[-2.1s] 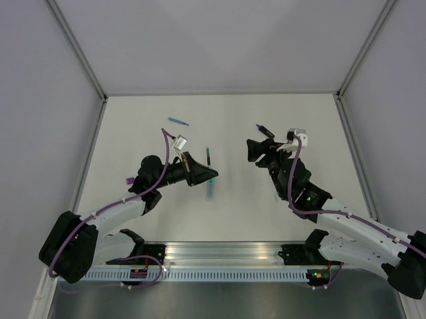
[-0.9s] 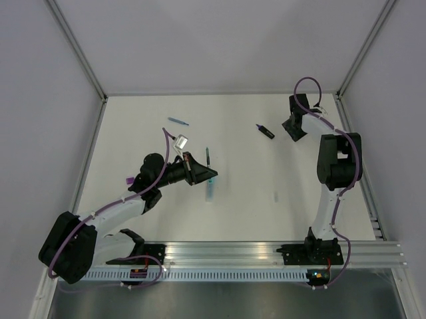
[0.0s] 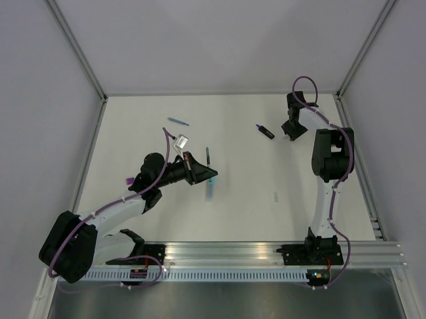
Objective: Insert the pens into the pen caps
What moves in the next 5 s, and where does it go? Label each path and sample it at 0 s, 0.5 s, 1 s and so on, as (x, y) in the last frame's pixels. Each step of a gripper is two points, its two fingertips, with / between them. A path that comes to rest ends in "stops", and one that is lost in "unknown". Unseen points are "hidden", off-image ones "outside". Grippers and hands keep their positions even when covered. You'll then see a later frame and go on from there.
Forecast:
green pen: (209, 165) (209, 165) (209, 165) (214, 167) (227, 175) (232, 177) (232, 177) (232, 177) (232, 177) (232, 178) (230, 180)
clear pen cap: (286, 137) (286, 137) (283, 141) (272, 147) (255, 138) (247, 140) (241, 148) (238, 152) (238, 154) (237, 157) (234, 161)
robot's left gripper: (217, 172)/(217, 172) (217, 172)/(217, 172) (217, 172)/(217, 172) (219, 171)/(219, 171) (234, 182)/(234, 182) (238, 187)/(238, 187) stops
robot's right gripper: (289, 135)/(293, 140) (290, 136)/(292, 138) (285, 136)/(286, 137) (277, 141)/(278, 142) (251, 130)/(252, 131) (247, 134)/(247, 134) (241, 142)/(241, 142) (241, 147)/(241, 147) (239, 148)/(240, 148) (239, 149)/(240, 149) (236, 158)/(236, 158)

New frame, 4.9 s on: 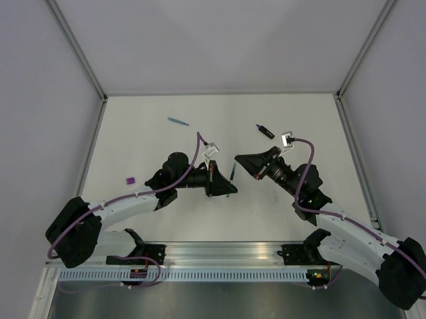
green pen: (231, 179) (227, 182) (226, 179) (226, 177) (226, 179) (227, 182) (228, 182) (229, 180) (230, 177) (219, 172) (216, 178)
clear pen cap: (235, 161) (231, 162) (228, 160) (228, 157) (229, 159) (230, 162) (232, 162) (234, 161) (235, 158) (223, 154) (218, 162)
robot's left gripper: (237, 189)/(237, 189) (233, 190)/(233, 190) (232, 185)/(232, 185) (233, 185)/(233, 185) (233, 187)/(233, 187) (234, 188)/(234, 188) (232, 191)/(232, 191) (235, 188)/(235, 188) (237, 184)/(237, 184) (224, 175)/(224, 175) (220, 188)/(220, 188)
robot's right gripper: (236, 157)/(236, 157) (231, 159)/(231, 159) (225, 169)/(229, 166) (223, 164)/(233, 156) (220, 156)/(230, 149) (225, 154)/(226, 152) (226, 159)/(226, 159) (230, 157)/(230, 157) (234, 151)/(235, 151) (261, 133)/(275, 134) (257, 150)/(272, 151)

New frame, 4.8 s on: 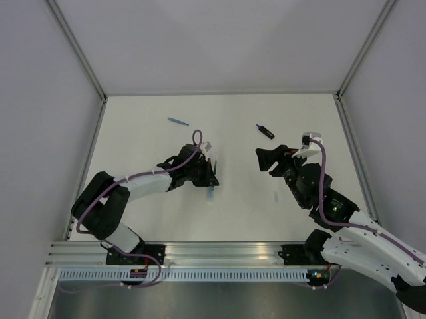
green pen: (214, 175) (217, 183) (236, 193) (238, 194) (238, 194) (229, 192) (220, 190) stops
clear pen cap: (216, 158) (222, 168) (243, 179) hidden hidden hidden hidden (223, 174) stops
robot's left gripper: (218, 184)/(218, 184) (218, 191)/(219, 191) (223, 195)/(226, 194) (214, 169)/(224, 170) (177, 165)/(197, 165) (159, 160)/(178, 158) (160, 161)/(179, 158) (170, 163)/(190, 162) (140, 142)/(160, 133) (126, 153)/(140, 139) (147, 117)/(161, 108)
robot's right gripper: (258, 149)/(272, 150) (257, 150)/(272, 151) (254, 151)/(269, 152) (245, 164)/(258, 166) (246, 185)/(253, 187) (233, 183)/(236, 184) (221, 180)/(223, 180) (230, 156)/(241, 157) (234, 171)/(244, 170) stops

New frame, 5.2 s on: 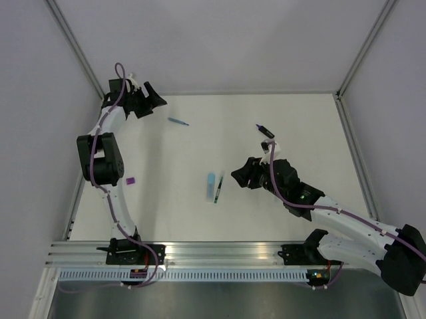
blue pen: (178, 122) (178, 122) (178, 122) (176, 125) (164, 141) (155, 154) (148, 163) (143, 172) (140, 177) stops
robot's left gripper: (154, 111)/(166, 103) (169, 109)/(179, 101) (176, 111)/(186, 104) (183, 123)/(195, 117) (161, 127)/(178, 124) (131, 124)/(149, 118) (141, 169)/(152, 157) (143, 166)/(153, 154) (140, 155)/(158, 145) (145, 129)/(164, 139) (142, 131)/(160, 143)
robot's right gripper: (232, 173)/(241, 171) (231, 173)/(240, 171) (229, 174)/(237, 173) (228, 175)/(236, 173) (227, 176)/(235, 174) (226, 178)/(234, 176) (225, 179)/(233, 177) stops

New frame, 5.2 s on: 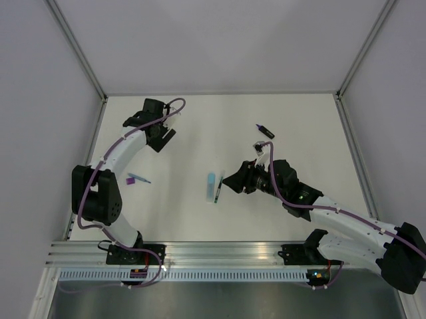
blue pen: (140, 178) (140, 178) (140, 178) (140, 178) (143, 178) (157, 169) (170, 162) (171, 161) (172, 162) (198, 154) (229, 163)
purple cap: (130, 180) (130, 180) (130, 180) (130, 180) hidden hidden hidden hidden hidden (125, 191) hidden
robot's left gripper: (143, 135)/(157, 147) (149, 162)/(155, 174) (144, 172)/(148, 182) (142, 176)/(145, 186) (142, 180)/(143, 182) (163, 167)/(163, 167) (173, 158)/(177, 162) (171, 160)/(176, 164) (170, 165)/(171, 166) (191, 158)/(191, 158) (232, 178)/(232, 178)
robot's right gripper: (223, 181)/(231, 178) (224, 180)/(231, 178) (225, 180)/(232, 178) (226, 180)/(233, 178) (226, 180)/(233, 178) (225, 180)/(233, 178) (225, 180)/(233, 178) (225, 180)/(233, 178) (225, 180)/(233, 178) (230, 175)/(238, 172) (240, 170)/(249, 167)

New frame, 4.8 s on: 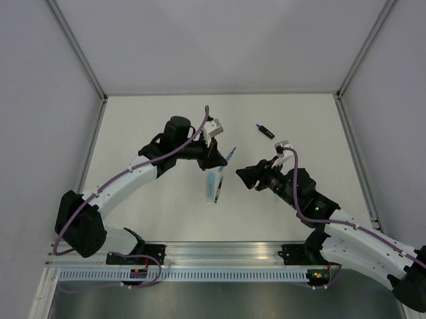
blue pen: (227, 159) (232, 168) (238, 176) (239, 178) (239, 179) (239, 180) (241, 178) (240, 175) (229, 173) (214, 173) (203, 166)
robot's left gripper: (226, 162)/(226, 163) (235, 178)/(236, 178) (238, 180)/(238, 180) (238, 181)/(239, 183) (238, 181)/(239, 186) (240, 183)/(240, 188) (240, 188)/(240, 188) (242, 182)/(242, 182) (223, 182)/(223, 182) (217, 179)/(217, 179) (206, 170)/(206, 170)
robot's right gripper: (237, 170)/(246, 168) (244, 167)/(252, 164) (238, 169)/(244, 166) (236, 169)/(236, 169) (237, 170)/(237, 170) (237, 171)/(237, 171) (235, 173)/(238, 171) (237, 174)/(243, 169) (254, 151)/(262, 151) (269, 141)/(280, 143) (272, 187)/(278, 188)

